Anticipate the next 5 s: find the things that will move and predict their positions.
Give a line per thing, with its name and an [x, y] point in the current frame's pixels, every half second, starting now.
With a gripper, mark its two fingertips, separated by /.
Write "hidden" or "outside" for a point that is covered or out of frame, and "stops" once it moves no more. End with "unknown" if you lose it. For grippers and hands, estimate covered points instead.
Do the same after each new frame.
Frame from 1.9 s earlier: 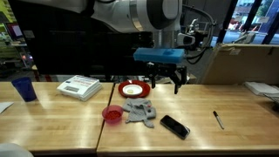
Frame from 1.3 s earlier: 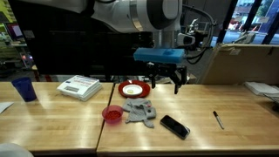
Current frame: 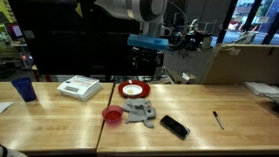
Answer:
gripper: [156, 74]/[139, 71] [151, 71]/[133, 67] [145, 75]/[129, 72] [130, 85]/[116, 82] [121, 93]/[107, 89] [114, 105]/[102, 99] [111, 106]/[100, 100] [109, 114]/[100, 106] [109, 118]/[103, 109] [111, 118]/[106, 108] [113, 125]/[108, 114]

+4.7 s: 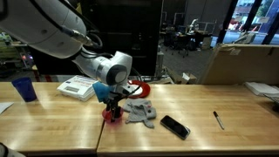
pink translucent bowl with red pieces: [113, 114] [113, 114] [113, 114] [112, 114] [106, 114] [106, 108] [105, 96] [102, 83] hidden hidden hidden
gripper: [112, 121]/[108, 111] [112, 125]/[107, 114] [112, 125]/[106, 114] [110, 125]/[106, 117] [108, 122]/[108, 121] [110, 116]/[110, 116] [112, 101]/[111, 101] [111, 86]/[110, 86] [111, 78]/[111, 78] [103, 70]/[103, 70] [95, 65]/[95, 64]

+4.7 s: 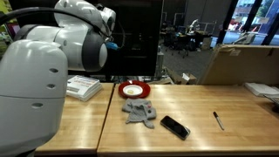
gripper: [97, 65]/[97, 65] [96, 65]/[95, 65] [89, 64]/[89, 64] [73, 64]/[73, 64] [61, 63]/[61, 63] [50, 63]/[49, 63] [32, 63]/[32, 62] [22, 70]/[21, 69] [15, 72]/[14, 72] [6, 66]/[5, 65] [4, 65]/[3, 64]

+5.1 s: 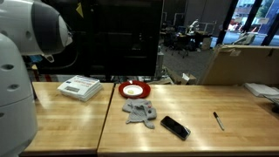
pink translucent bowl with red pieces: hidden hidden hidden hidden [3, 81] [12, 86] [25, 93] [34, 99] [42, 103] [51, 103] [61, 103]
gripper: [2, 65]/[1, 65] outside outside outside outside [7, 90]/[7, 90] [23, 96]/[23, 96] [33, 101]/[33, 101] [39, 104]/[39, 104] [52, 107]/[52, 106] [63, 105]/[63, 105]

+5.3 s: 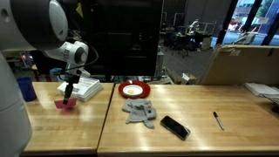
pink translucent bowl with red pieces: [66, 103] [67, 104] [68, 105] [70, 106] [70, 110] stops
gripper: [65, 104]/[65, 104] [66, 105]/[66, 104] [67, 105]/[68, 105] [63, 107]/[64, 107] [59, 115]/[64, 115] [56, 117]/[67, 117] [56, 117]/[67, 116] [48, 111]/[62, 110] [46, 102]/[61, 98] [56, 95]/[68, 91] [60, 101]/[72, 96]

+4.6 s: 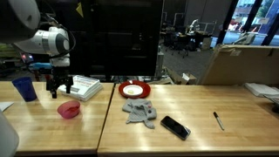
gripper: [56, 97]/[68, 92] [62, 99]/[74, 94] [68, 86]/[75, 80] [73, 78]/[73, 73] [72, 75]/[70, 71] [68, 74]/[65, 70] [59, 65]/[55, 62] [50, 63]/[43, 60] [34, 68]/[26, 63] [22, 75]/[16, 69] [11, 81]/[9, 75]

